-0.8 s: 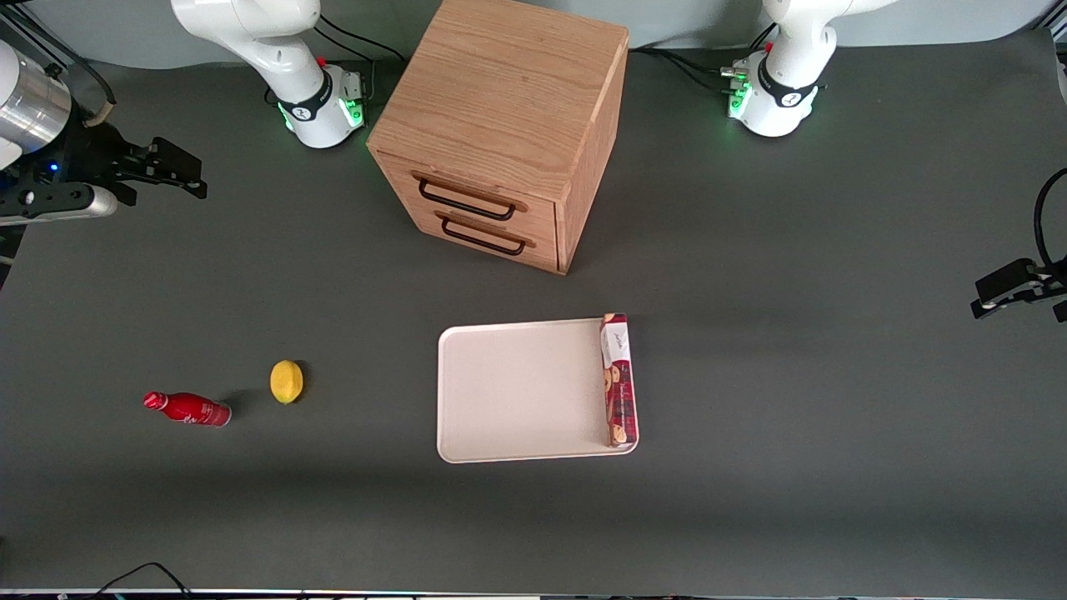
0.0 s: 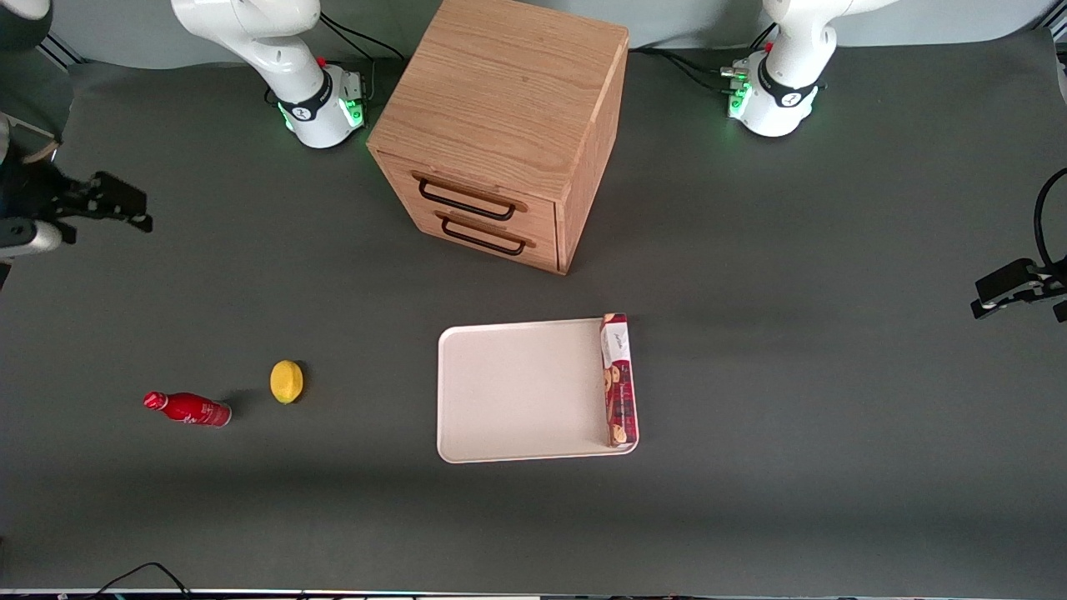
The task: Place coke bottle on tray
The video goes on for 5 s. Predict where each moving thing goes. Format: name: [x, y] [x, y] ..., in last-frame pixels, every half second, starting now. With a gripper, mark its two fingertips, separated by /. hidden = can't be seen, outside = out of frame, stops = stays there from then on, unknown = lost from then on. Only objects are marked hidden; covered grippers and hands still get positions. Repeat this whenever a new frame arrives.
red coke bottle: [192, 408] [192, 408] [192, 408] [192, 408] [184, 404] [236, 375] [325, 333] [416, 324] [460, 348] stops
gripper: [80, 239]/[149, 228] [62, 372]/[125, 347] [130, 418]/[180, 396] [154, 413]/[181, 401] [158, 410]/[175, 403] [100, 349]/[120, 340] [237, 272]/[260, 269] [400, 321]/[418, 325] [447, 343]/[463, 348] [436, 346]/[471, 357] [305, 274]/[370, 282]

